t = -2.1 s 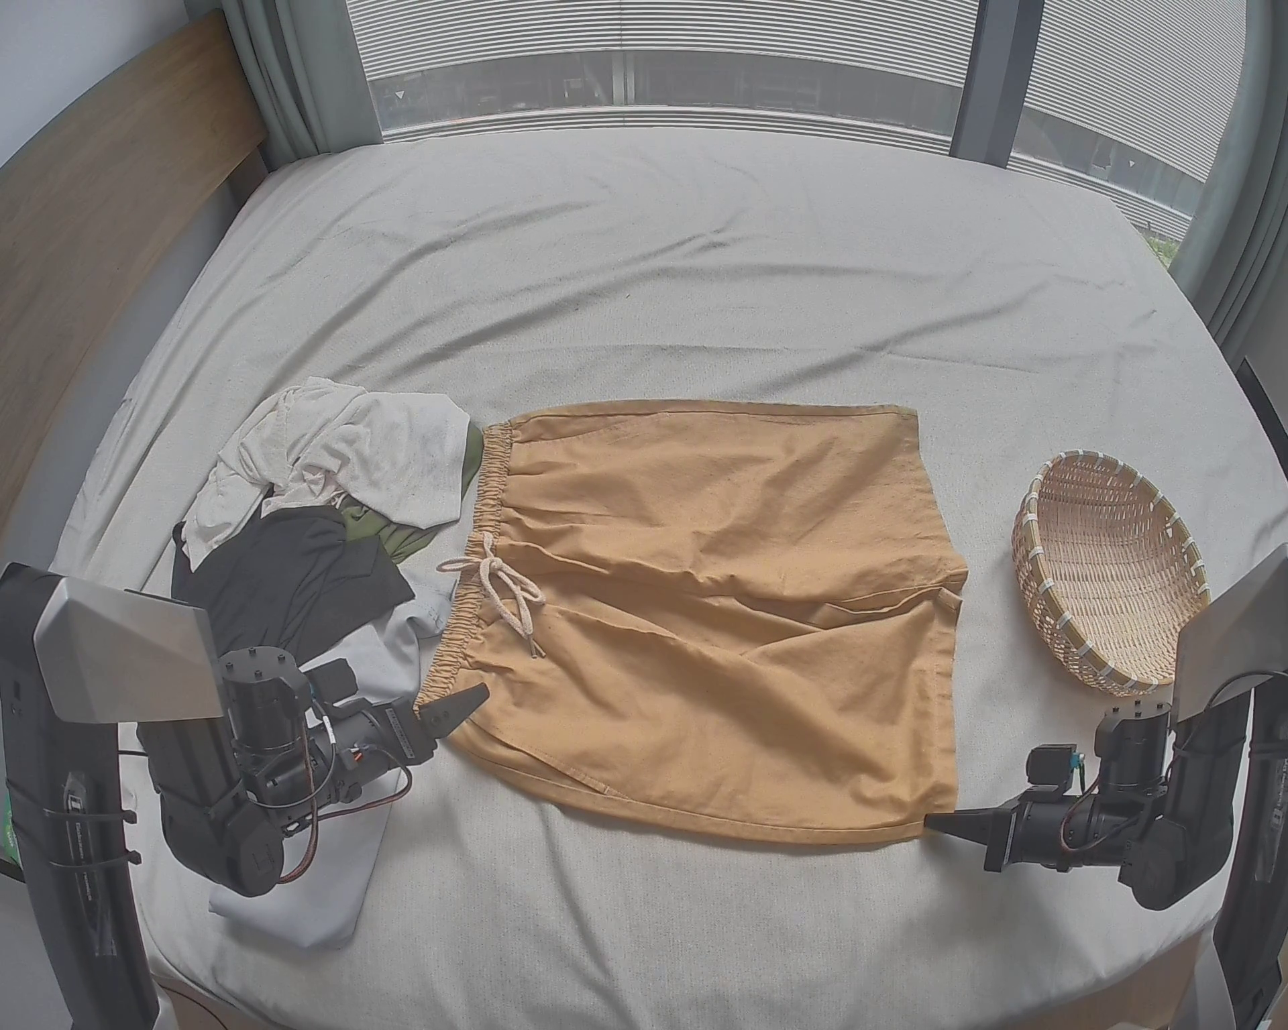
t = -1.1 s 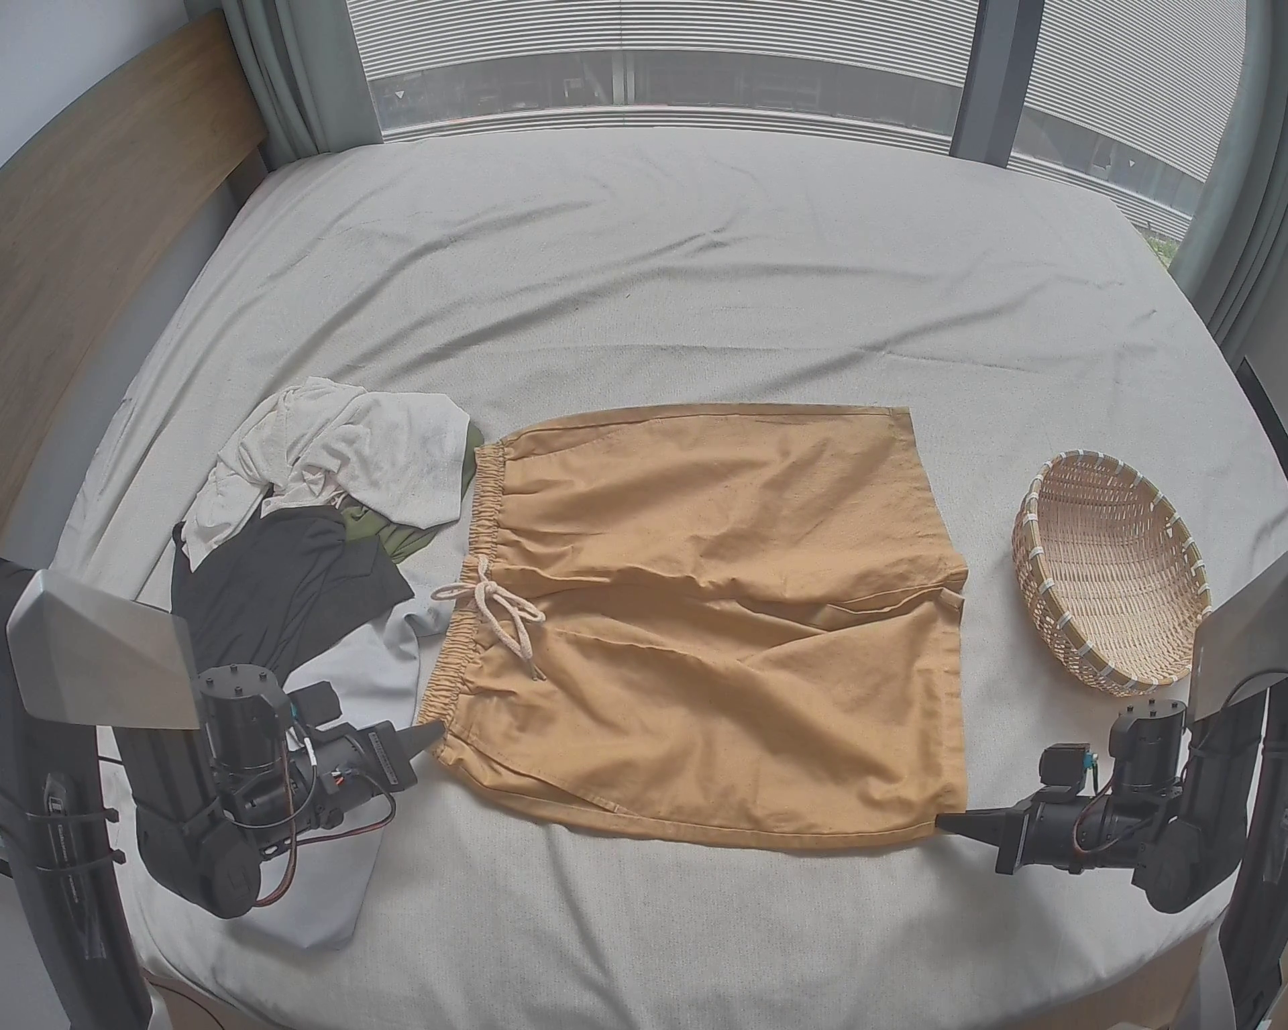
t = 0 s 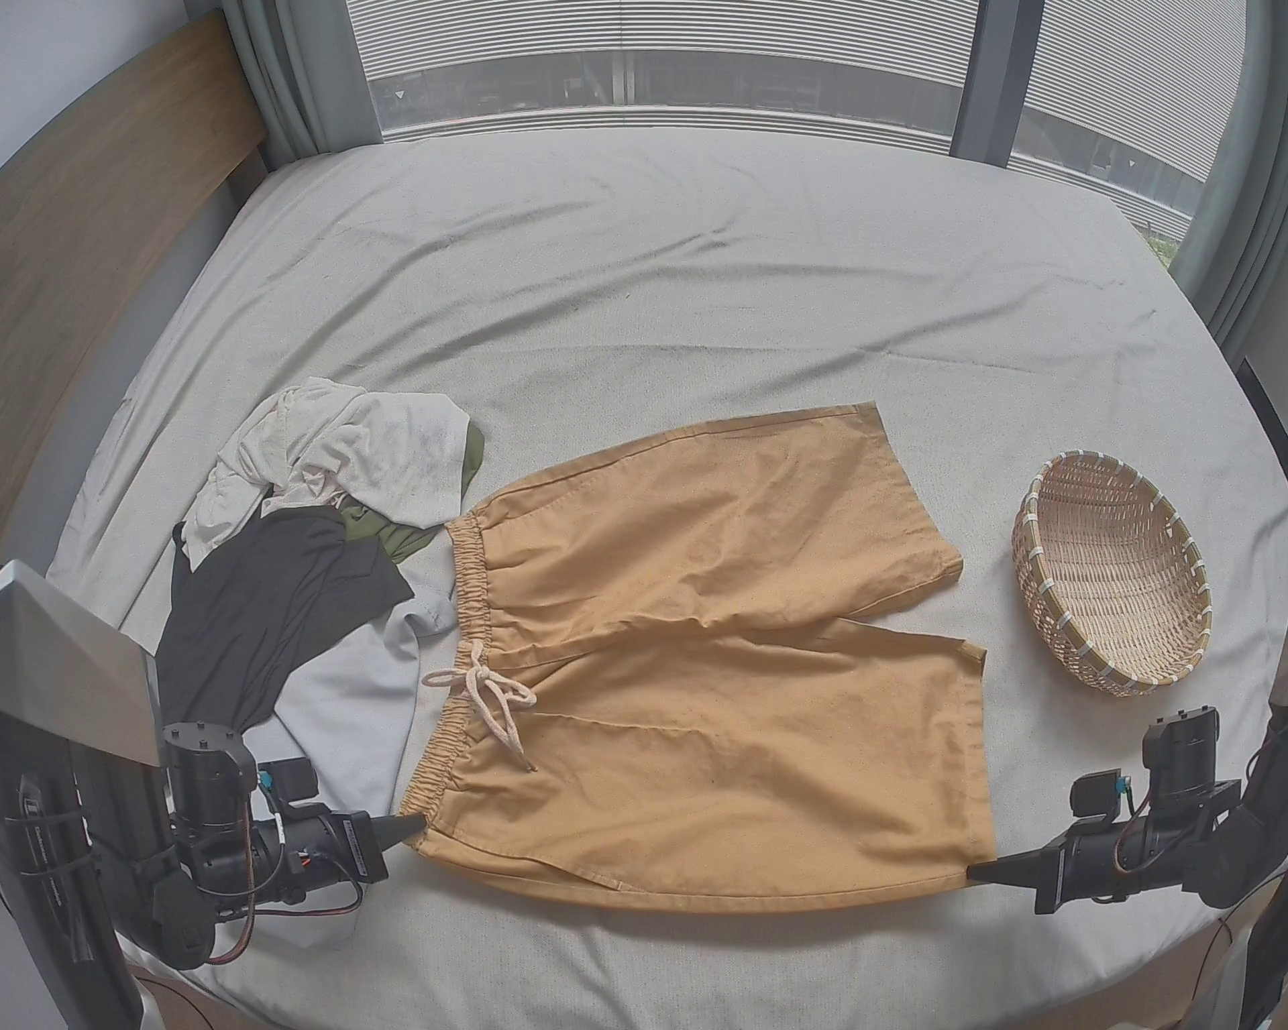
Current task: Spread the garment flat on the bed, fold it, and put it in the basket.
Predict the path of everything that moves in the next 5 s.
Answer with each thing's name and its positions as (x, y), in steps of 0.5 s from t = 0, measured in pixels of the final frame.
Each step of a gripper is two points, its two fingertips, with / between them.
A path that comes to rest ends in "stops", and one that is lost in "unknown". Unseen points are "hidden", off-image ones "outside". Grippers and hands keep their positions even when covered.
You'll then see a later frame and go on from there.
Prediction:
tan drawstring shorts: (710, 674) (710, 688) (710, 698) (707, 659) (705, 623) (710, 597) (712, 576) (712, 567) stops
robot's left gripper: (415, 825)/(420, 825) (412, 847)/(417, 847) (405, 857)/(410, 858) (407, 778)/(411, 779) (421, 680)/(425, 680) (411, 657)/(415, 655) (411, 641)/(414, 639) (403, 607)/(406, 605) (415, 609)/(419, 606) (419, 584)/(425, 580) (384, 578)/(430, 535)
robot's right gripper: (973, 869)/(975, 868) (987, 878)/(989, 876) (987, 887)/(989, 885) (1001, 777)/(1003, 776) (1008, 617)/(1009, 617) (1008, 503)/(1010, 504) (989, 437)/(991, 438) (971, 395)/(973, 397) (951, 396)/(953, 397) (932, 384)/(934, 386) (881, 346)/(924, 370)

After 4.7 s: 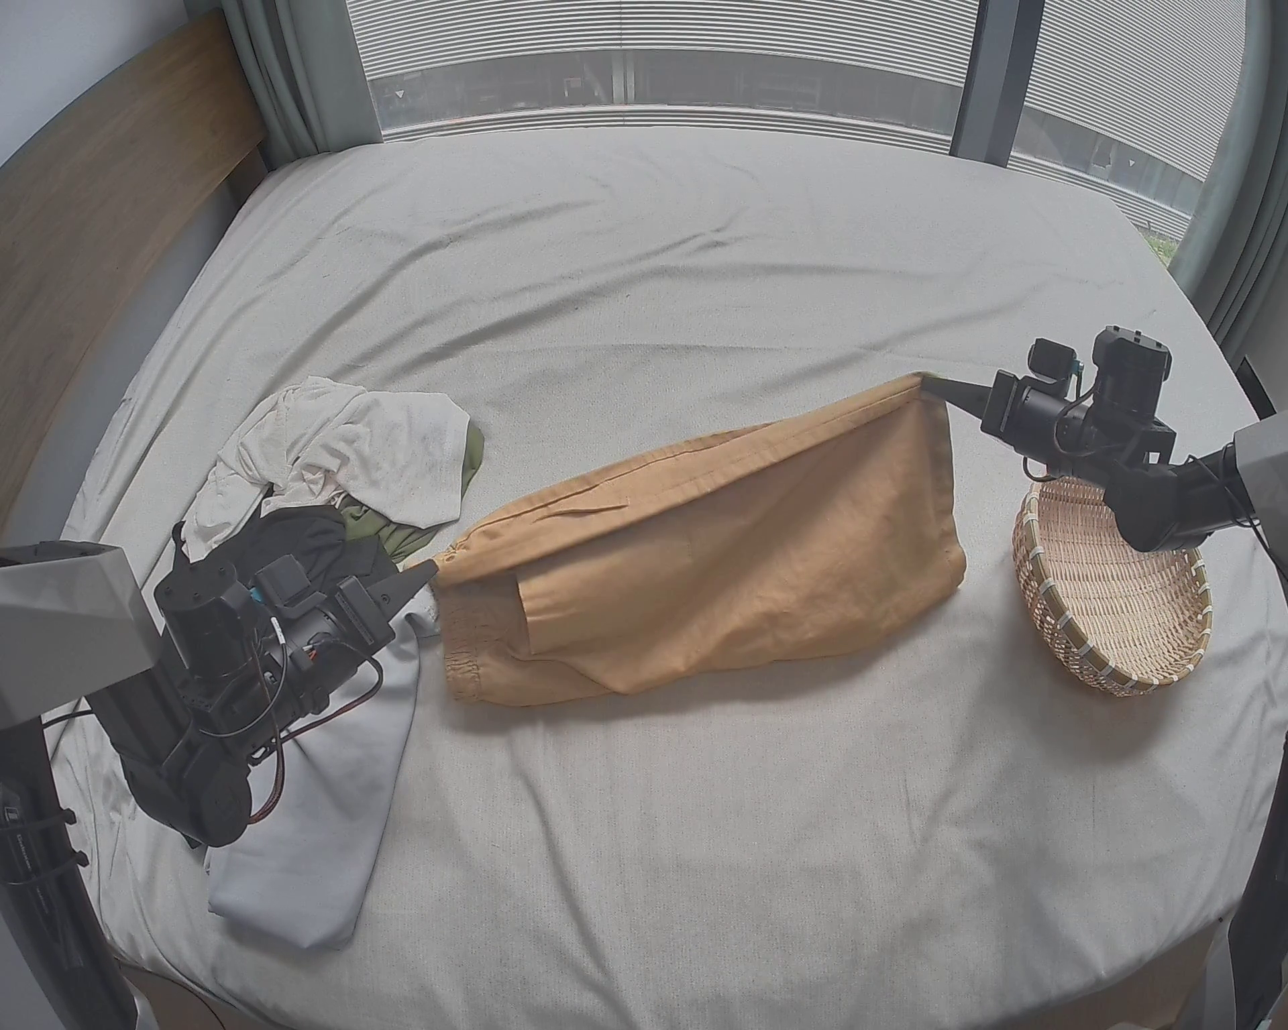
robot's left gripper: (408, 586)/(436, 561) (384, 579)/(430, 536) (387, 586)/(433, 544) (412, 606)/(460, 570) (419, 610)/(471, 581) stops
robot's right gripper: (926, 372)/(930, 374) (864, 346)/(909, 371) (848, 355)/(894, 383) (888, 453)/(940, 484) (886, 513)/(939, 534) (876, 598)/(929, 618) (874, 610)/(924, 638) (859, 583)/(907, 617) (834, 550)/(876, 586) (842, 564)/(865, 585) (848, 575)/(850, 577)

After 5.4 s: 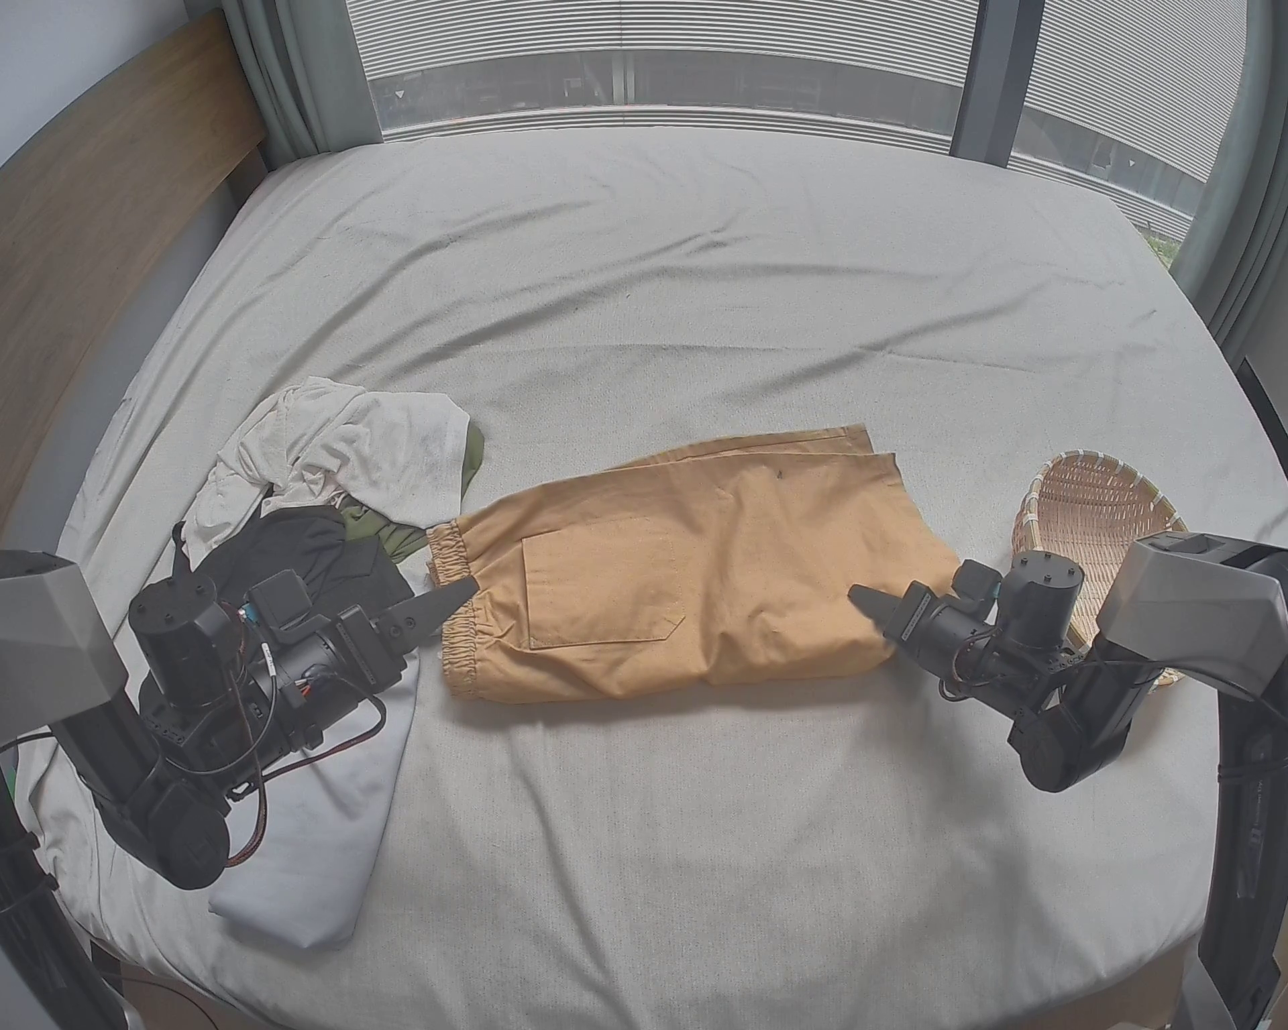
tan drawstring shorts: (706, 573) (724, 602) (743, 635) (757, 659) (759, 664) (761, 666) (761, 666) (761, 666) (761, 666) (757, 664) (733, 675)
robot's left gripper: (418, 613)/(469, 584) (418, 615)/(469, 586) (435, 655)/(488, 627) (446, 678)/(503, 656) (449, 686)/(507, 666) (449, 687)/(508, 668) (465, 699)/(524, 680) (499, 701)/(559, 685) (506, 690)/(560, 671) (521, 670)/(530, 665) (492, 688)/(501, 683)
robot's right gripper: (856, 590)/(858, 592) (878, 635)/(881, 637) (902, 693)/(905, 694) (912, 719)/(919, 719) (891, 761)/(950, 763) (853, 838)/(916, 820) (833, 831)/(894, 795) (841, 803)/(899, 763) (846, 792)/(903, 752) stops

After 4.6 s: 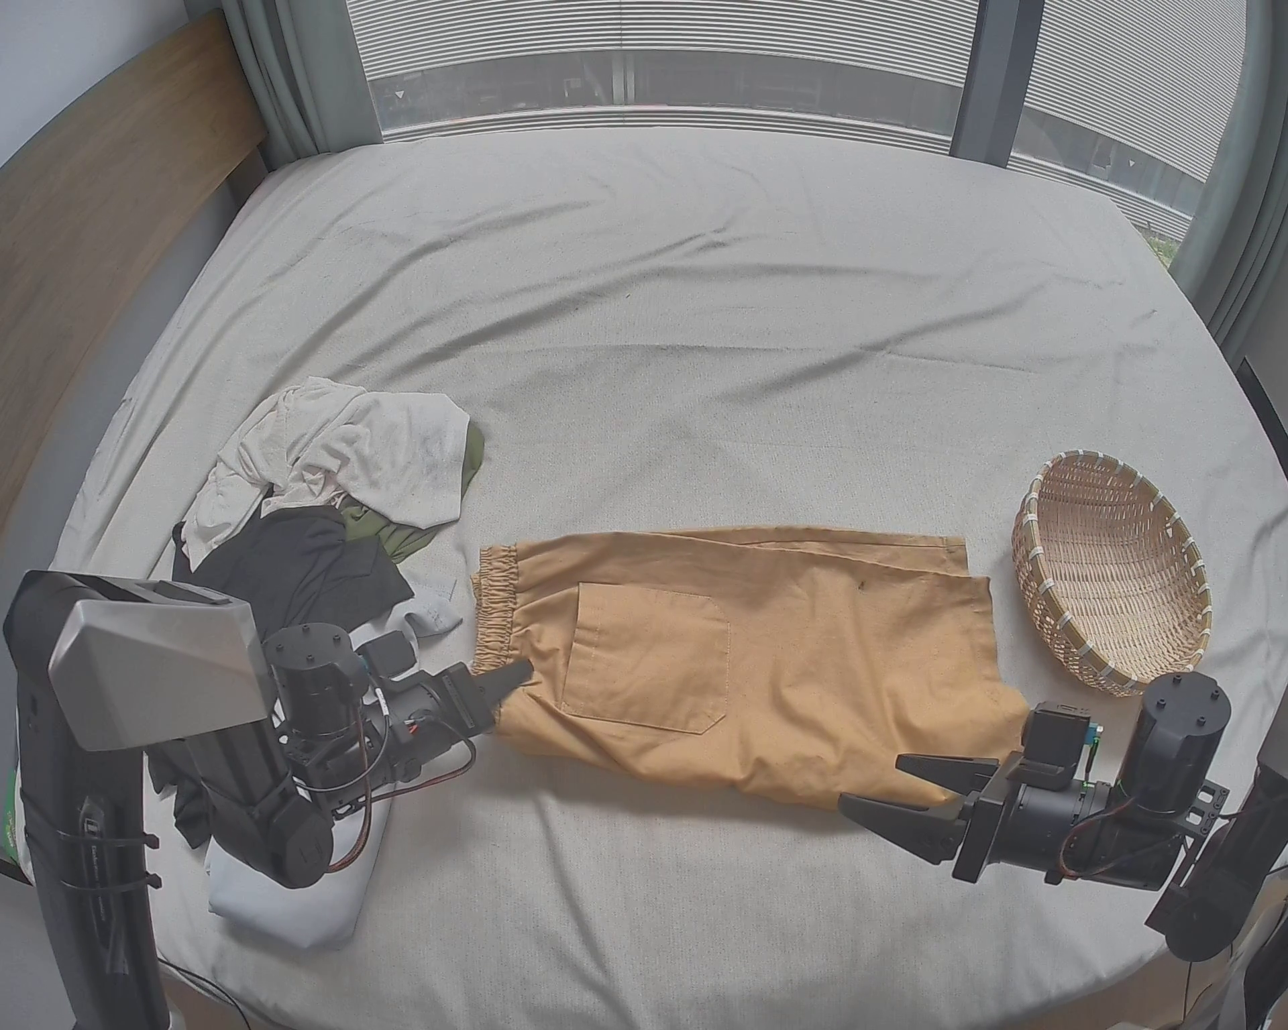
tan drawstring shorts: (757, 664) (727, 677) (675, 691) (637, 700) (640, 704) (656, 706) (683, 701) (707, 698) (730, 696) (753, 696) (771, 696)
robot's left gripper: (516, 669)/(525, 665) (483, 690)/(492, 686) (418, 692)/(427, 687) (372, 695)/(379, 691) (390, 686)/(398, 683) (453, 676)/(462, 674) (528, 667)/(538, 666) (588, 650)/(598, 650) (629, 650)/(640, 651) (700, 663)/(712, 664) (789, 692)/(802, 694)
robot's right gripper: (845, 794)/(902, 755) (850, 786)/(907, 750) (856, 773)/(913, 740) (865, 765)/(920, 735) (868, 758)/(922, 729) (882, 742)/(933, 717) (890, 735)/(941, 713) (894, 725)/(944, 702) (894, 720)/(944, 697) (906, 689)/(952, 672) (914, 674)/(958, 658)

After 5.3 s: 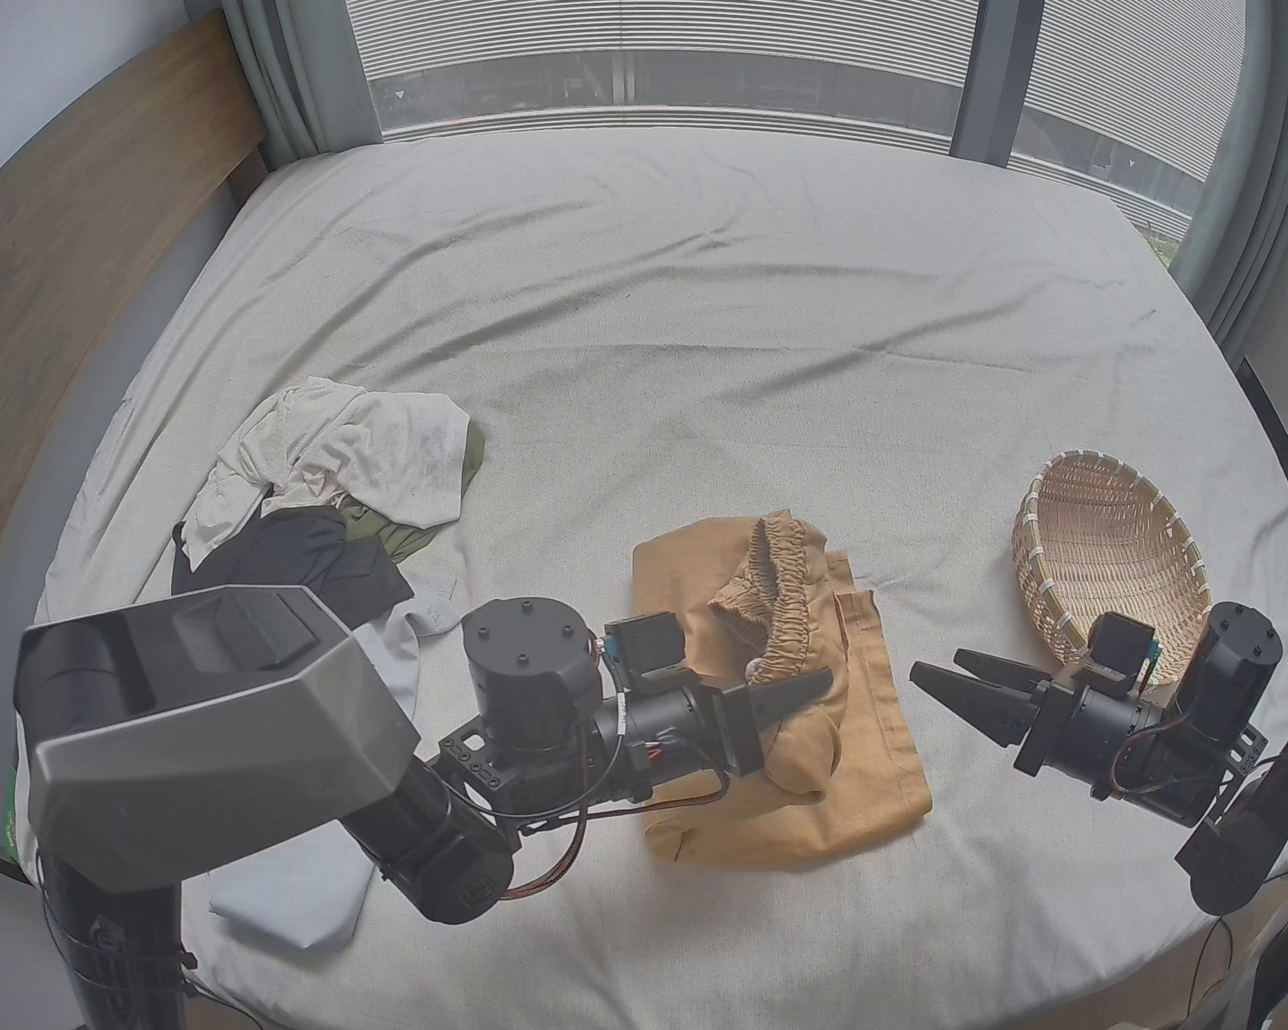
robot's left gripper: (814, 672)/(827, 673) (798, 673)/(845, 678) (760, 656)/(842, 659) (630, 589)/(707, 574) (492, 537)/(558, 520) (476, 555)/(539, 553) (475, 593)/(538, 591) (473, 591)/(536, 589) (463, 588)/(526, 585) stops
robot's right gripper: (920, 662)/(963, 648) (926, 658)/(967, 643) (926, 660)/(966, 646) (920, 673)/(961, 658) (905, 699)/(951, 684) (911, 723)/(964, 716) (894, 782)/(954, 773) (877, 789)/(937, 786) (851, 788)/(910, 788) (828, 784)/(888, 784) (855, 781)/(867, 782)

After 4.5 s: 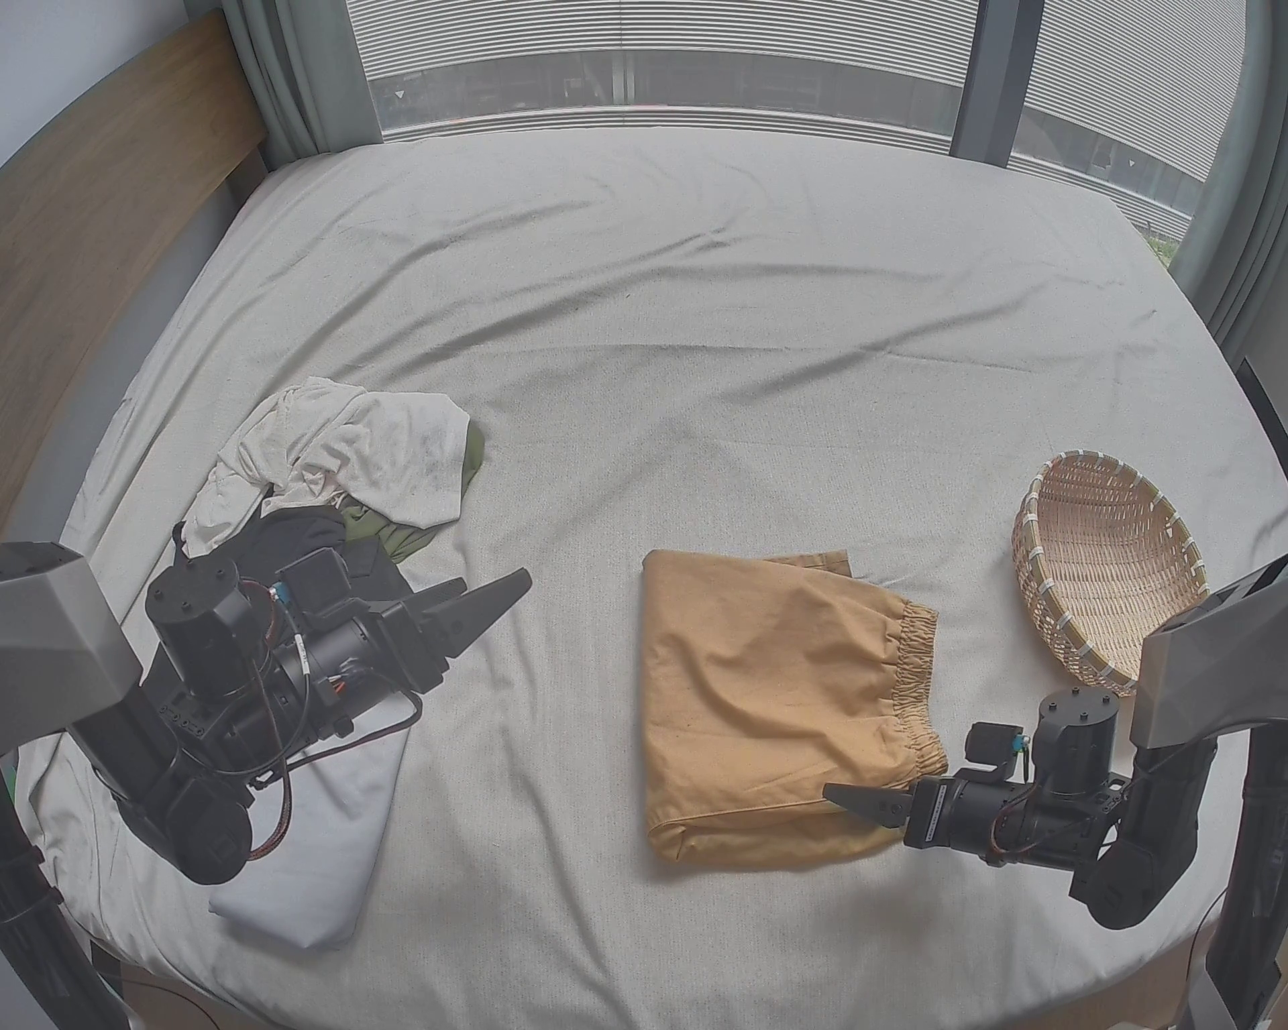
tan drawstring shorts: (787, 708) (784, 707) (783, 706) (773, 706) (769, 704) (762, 691) (772, 672) (799, 644) (874, 588) (948, 525) (1034, 468)
robot's left gripper: (461, 581)/(523, 577) (461, 580)/(523, 577) (458, 579)/(522, 579) (435, 578)/(507, 598) (412, 566)/(491, 605) (413, 578)/(493, 633) (416, 583)/(496, 639) (418, 590)/(498, 645) stops
robot's right gripper: (828, 784)/(888, 784) (855, 781)/(867, 782) (856, 787)/(860, 787) (839, 785)/(843, 783) (834, 761)/(838, 759) (841, 710)/(844, 707) (871, 624)/(874, 621) (928, 575)/(929, 571) (989, 517)/(991, 514) (1052, 459)/(1055, 457) (1126, 402)/(1129, 401)

